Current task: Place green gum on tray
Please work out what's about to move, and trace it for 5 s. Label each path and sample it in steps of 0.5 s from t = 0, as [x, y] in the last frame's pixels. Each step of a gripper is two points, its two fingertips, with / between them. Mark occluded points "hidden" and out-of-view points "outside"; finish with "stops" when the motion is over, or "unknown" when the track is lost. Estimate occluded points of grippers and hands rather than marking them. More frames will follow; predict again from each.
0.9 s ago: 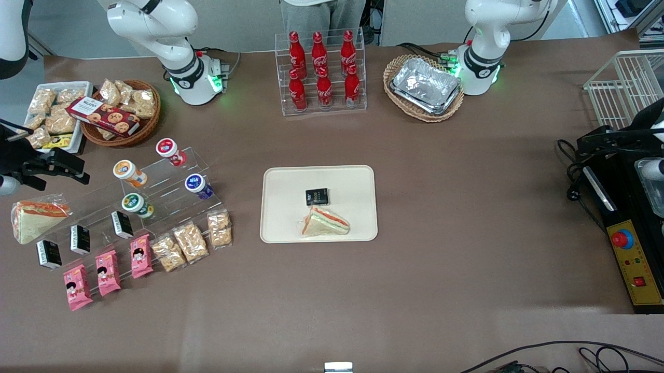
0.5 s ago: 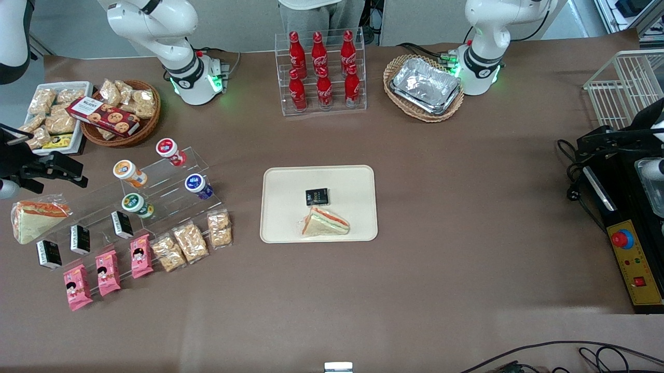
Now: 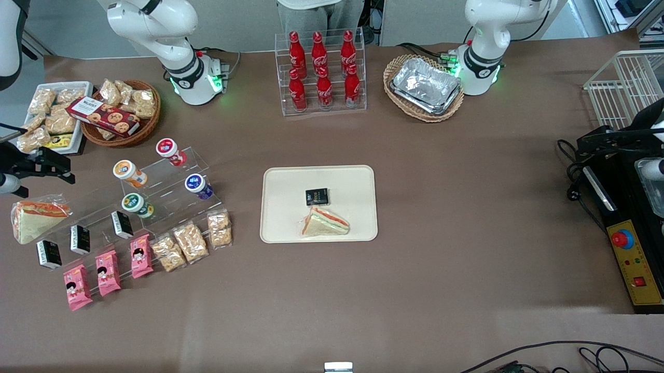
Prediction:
green gum bottle: [137, 205] [137, 205] [137, 205] [137, 205] [137, 205] [137, 205] [116, 205] [129, 194] [163, 178] [198, 166] [237, 182]
gripper: [32, 193]/[75, 181] [64, 204]/[101, 192] [96, 211]/[129, 200] [111, 209]/[142, 200] [117, 207]/[146, 198] [125, 206]/[143, 201] [108, 207]/[127, 201] [65, 186]/[88, 177] [98, 171]/[122, 165] [188, 159]/[211, 159] [234, 178]/[253, 181]

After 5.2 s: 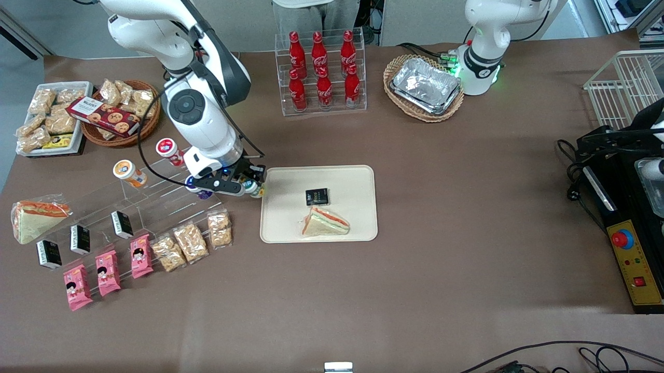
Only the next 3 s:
green gum bottle: [253, 189] [276, 184] stops
gripper: [243, 181]/[261, 184] [266, 177]/[282, 181] [267, 182]/[282, 186] [264, 181]/[284, 186] [261, 180]/[285, 187] [239, 165]/[268, 172] [182, 135]/[221, 139]

